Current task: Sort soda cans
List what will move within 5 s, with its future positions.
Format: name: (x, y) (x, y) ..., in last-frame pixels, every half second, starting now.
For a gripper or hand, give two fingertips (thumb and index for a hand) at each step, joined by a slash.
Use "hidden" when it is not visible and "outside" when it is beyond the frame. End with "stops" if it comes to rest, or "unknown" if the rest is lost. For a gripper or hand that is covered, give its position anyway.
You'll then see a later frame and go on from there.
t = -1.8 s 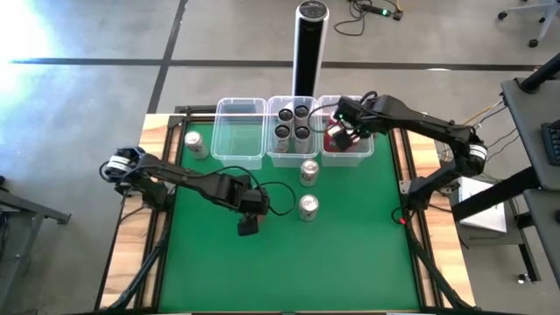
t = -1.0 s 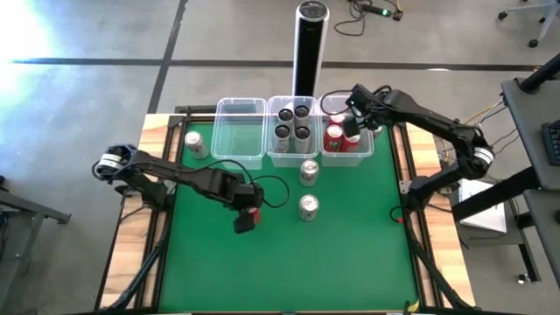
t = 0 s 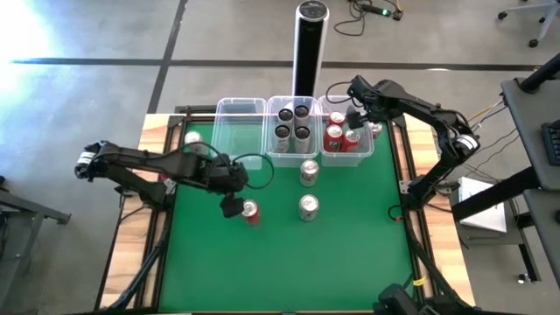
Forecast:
red soda can: (250, 213) (250, 213) (250, 213) (250, 213) (250, 213) (250, 213) (250, 213) (250, 213) (252, 213) (260, 215) (266, 213)
left gripper: (242, 181)/(238, 206) (242, 158)/(240, 183) (240, 131)/(242, 156) (238, 119)/(243, 140) (238, 123)/(243, 143) (239, 127)/(243, 150) (235, 159)/(237, 183) (239, 193)/(238, 216) (255, 205)/(251, 226) (264, 209)/(260, 225) (269, 206)/(266, 223)
right gripper: (357, 116)/(360, 133) (360, 115)/(363, 132) (364, 111)/(366, 130) (362, 111)/(364, 131) (359, 114)/(361, 134) (351, 114)/(352, 135) (335, 132)/(335, 155) (320, 172)/(321, 196) (314, 186)/(317, 211) (299, 196)/(303, 220) (287, 200)/(292, 224)

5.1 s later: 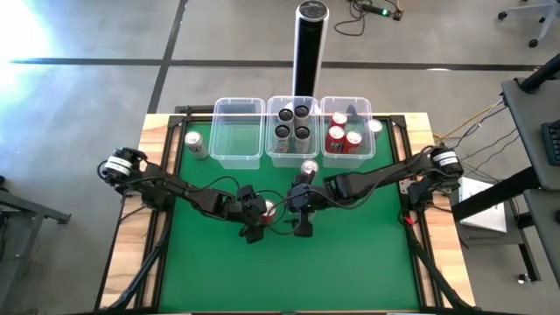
red soda can: (267, 213) (266, 213) (265, 213) (272, 204) (317, 152) (352, 117) (354, 115) (351, 118) (348, 121) stops
left gripper: (270, 206)/(267, 222) (270, 206)/(266, 222) (268, 202)/(264, 225) (251, 191)/(253, 215) (236, 174)/(248, 193) (240, 166)/(252, 183) (240, 163)/(252, 180) stops
right gripper: (285, 200)/(290, 225) (270, 203)/(273, 224) (263, 205)/(266, 222) (270, 197)/(274, 213) (315, 146)/(318, 161) (350, 111)/(352, 127) (353, 110)/(356, 124) (350, 112)/(353, 127) (347, 115)/(350, 129) stops

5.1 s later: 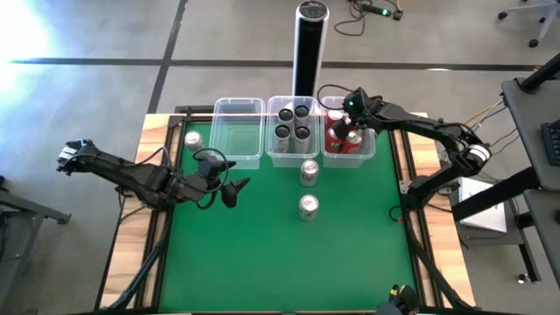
right gripper: (347, 117)/(350, 133) (349, 114)/(352, 136) (354, 107)/(360, 128) (372, 117)/(381, 138) (378, 125)/(389, 146) (374, 124)/(383, 144) (371, 124)/(380, 143) (370, 124)/(378, 142) stops

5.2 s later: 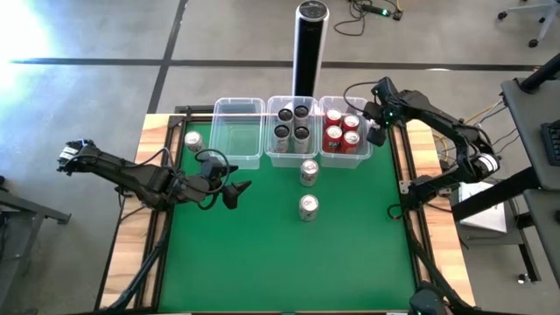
left gripper: (239, 167)/(252, 181) (239, 167)/(252, 181) (238, 164)/(252, 177) (237, 160)/(252, 172) (236, 157)/(251, 169) (234, 155)/(250, 167) (235, 154)/(250, 167) (236, 154)/(249, 171) (232, 154)/(242, 175) (231, 148)/(242, 168) (231, 141)/(243, 159)
right gripper: (368, 123)/(375, 138) (368, 123)/(375, 138) (370, 109)/(379, 125) (372, 95)/(382, 112) (376, 88)/(391, 101) (381, 87)/(400, 97) (384, 94)/(405, 103) (386, 111)/(405, 124) (384, 120)/(402, 134) (377, 121)/(393, 135) (372, 122)/(387, 137)
hand on the right: outside outside outside outside outside outside (386, 299)/(404, 280) (393, 313)/(407, 298) outside (388, 313)/(404, 298) (382, 313)/(401, 293)

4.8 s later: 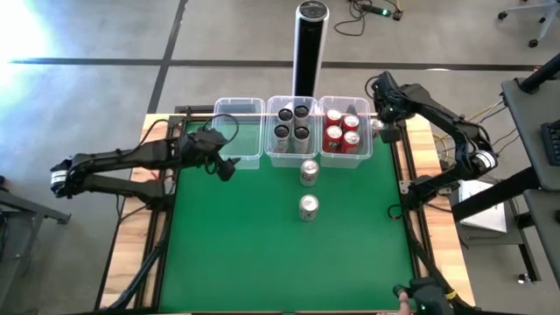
right gripper: (373, 122)/(388, 136) (371, 123)/(385, 138) (371, 125)/(382, 139) (374, 126)/(384, 139) (377, 127)/(387, 140) (379, 126)/(390, 141) (380, 124)/(393, 142) (383, 118)/(396, 137) (379, 112)/(393, 129) (358, 106)/(374, 119) (350, 104)/(370, 112)
hand on the right: (383, 313)/(403, 293) (380, 312)/(400, 292) (380, 313)/(399, 293) (387, 313)/(405, 297) (393, 313)/(409, 299) (397, 313)/(413, 302) (402, 313)/(417, 305) outside outside outside outside

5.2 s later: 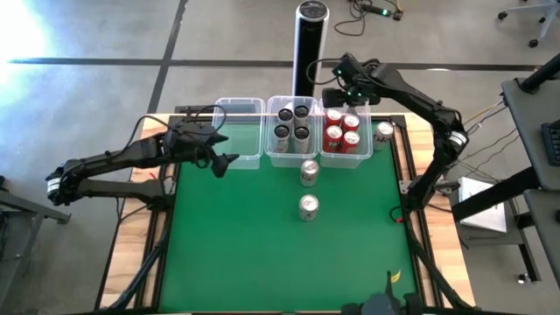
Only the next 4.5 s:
left gripper: (229, 138)/(240, 156) (225, 137)/(236, 155) (225, 136)/(236, 154) (224, 138)/(236, 155) (223, 139)/(235, 156) (224, 139)/(235, 157) (224, 139)/(235, 157) (224, 136)/(235, 154) (223, 129)/(234, 147) (222, 122)/(234, 141)
right gripper: (348, 103)/(370, 109) (349, 103)/(372, 107) (360, 122)/(376, 122) (364, 127)/(374, 127) (367, 130)/(372, 130) (369, 130)/(373, 130) (368, 128)/(376, 128) (367, 121)/(380, 121) (371, 114)/(387, 114) (375, 108)/(393, 107)

